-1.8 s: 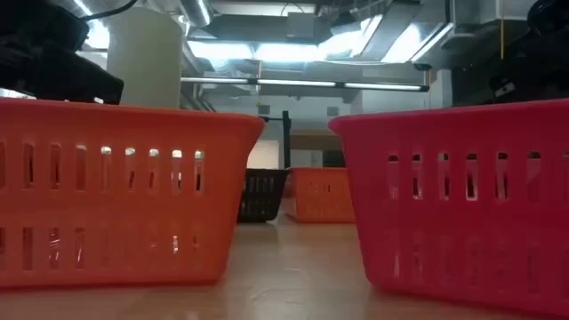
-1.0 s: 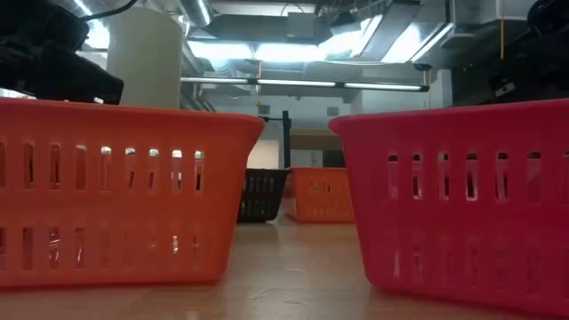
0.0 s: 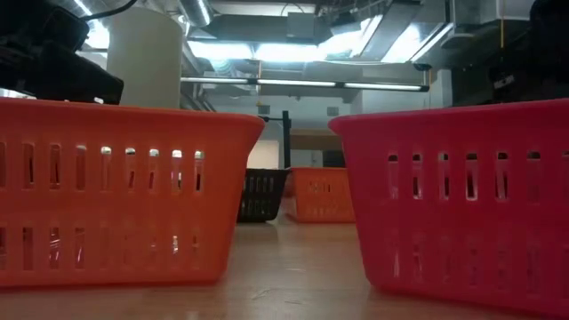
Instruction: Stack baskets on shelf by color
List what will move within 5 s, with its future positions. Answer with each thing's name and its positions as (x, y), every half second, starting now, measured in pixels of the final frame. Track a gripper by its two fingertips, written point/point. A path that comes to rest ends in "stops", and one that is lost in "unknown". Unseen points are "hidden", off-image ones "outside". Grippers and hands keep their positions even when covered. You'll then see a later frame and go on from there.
robot's left gripper: (117, 84)/(117, 84) (131, 60)/(131, 60) (147, 52)/(147, 52) (148, 58)/(148, 58) (148, 60)/(148, 60) (148, 60)/(148, 60) (148, 61)/(148, 61) (148, 65)/(148, 65) (147, 68)/(147, 68) stops
robot's right gripper: (533, 27)/(505, 46) outside outside (518, 71)/(504, 82) outside outside (567, 177)/outside outside outside outside (555, 187)/(560, 181)

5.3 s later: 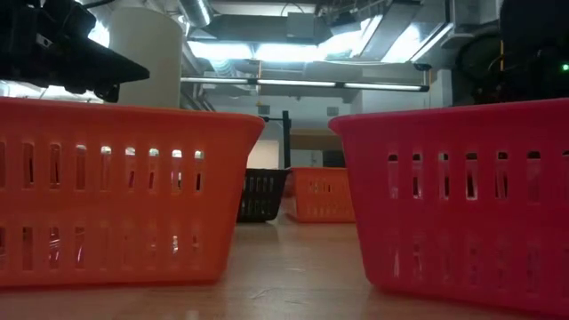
orange slotted basket: hidden hidden hidden (514, 108) (459, 82) (366, 38) (324, 100) (321, 116) stops
robot's right gripper: (537, 185)/(542, 181) (536, 149)/(538, 153) outside outside (444, 28)/(444, 28) (373, 41)/(373, 41) (330, 99)/(330, 99) (330, 115)/(330, 115) (337, 98)/(336, 99) (378, 36)/(376, 44) (478, 69)/(470, 76)

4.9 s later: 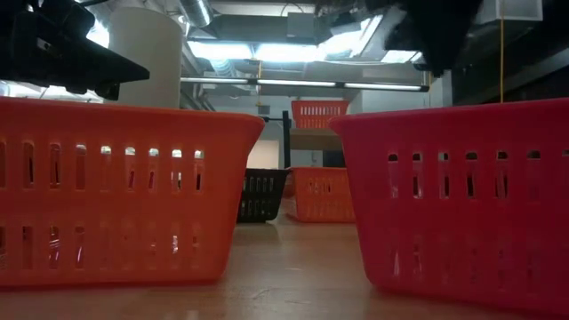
orange slotted basket: (93, 192) (93, 192) (125, 192) (164, 191) (203, 191) (316, 195) (350, 193) stops
red slotted basket: (493, 204) (493, 204) (494, 204) (494, 204) (494, 204) (524, 205) (537, 206) stops
black slotted basket: hidden hidden hidden hidden (11, 188) (11, 188) (11, 188) (11, 188) (11, 188) (11, 188) (25, 180)
robot's right gripper: (457, 65)/(448, 72) outside (206, 15)/(210, 28) (67, 97)/(81, 105) (272, 211)/(274, 209) (423, 184)/(415, 180) (428, 172)/(417, 168) (450, 113)/(445, 116) outside outside (33, 156)/(51, 163)

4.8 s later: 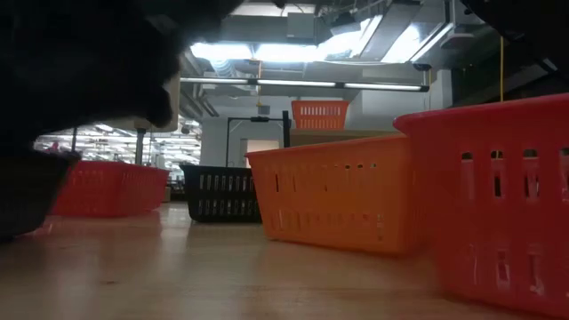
black slotted basket: (11, 188) (47, 170) (67, 161) (33, 185) (28, 189) (28, 189) (31, 189) (45, 187) (84, 189) (96, 193) (98, 194)
robot's right gripper: outside (116, 185)/(127, 189) (126, 135)/(136, 141) (37, 80)/(56, 91) outside/(16, 107) outside/(6, 115) (59, 146)/(74, 151) (123, 177)/(134, 179) (194, 173)/(201, 173) (287, 114)/(288, 115) (414, 30)/(410, 32)

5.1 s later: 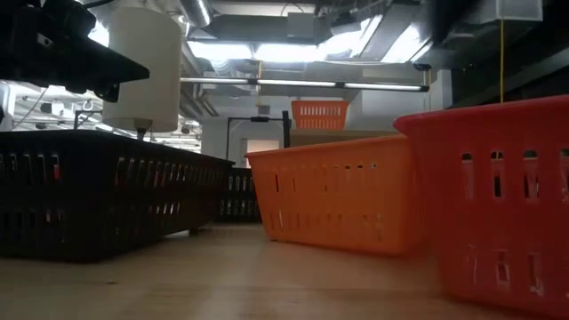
robot's right gripper: (449, 44)/(444, 45) outside/(567, 144) outside outside (550, 159)/(532, 156) (551, 156)/(531, 154) (545, 156)/(524, 155) (556, 159)/(521, 156) (547, 195)/(515, 187) (516, 182)/(515, 182) (465, 58)/(465, 58)

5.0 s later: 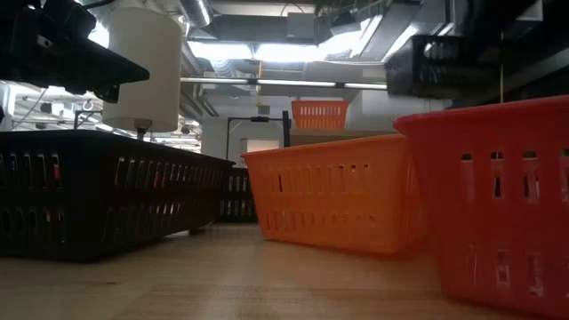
orange slotted basket: (345, 194) (345, 194) (345, 194) (345, 194) (345, 194) (345, 194) (345, 194) (345, 194) (351, 194) (381, 195) (393, 196)
red slotted basket: (537, 206) (537, 206) (537, 206) (537, 206) (537, 206) (537, 206) (537, 206) (537, 206) (539, 206) (548, 208) (551, 208)
black slotted basket: (441, 68) (410, 74) (390, 84) (386, 102) (383, 117) stops
black slotted basket: (234, 194) (234, 194) (234, 194) (234, 194) (234, 194) (234, 194) (234, 194) (234, 194) (248, 194) (317, 195) (345, 196)
robot's left gripper: (147, 72)/(147, 72) (147, 76)/(147, 76) (147, 76)/(147, 76) (147, 76)/(147, 76) (147, 76)/(147, 76) (147, 76)/(147, 76) (136, 92)/(136, 92) (133, 131)/(133, 131) (123, 180)/(123, 180) (256, 182)/(256, 182) (205, 115)/(205, 115)
robot's right gripper: (465, 58)/(465, 58) (418, 64)/(418, 64) (396, 94)/(396, 94) (394, 109)/(394, 109) (396, 110)/(394, 110) (395, 79)/(395, 81) (462, 18)/(460, 31) outside/(504, 2) outside outside outside

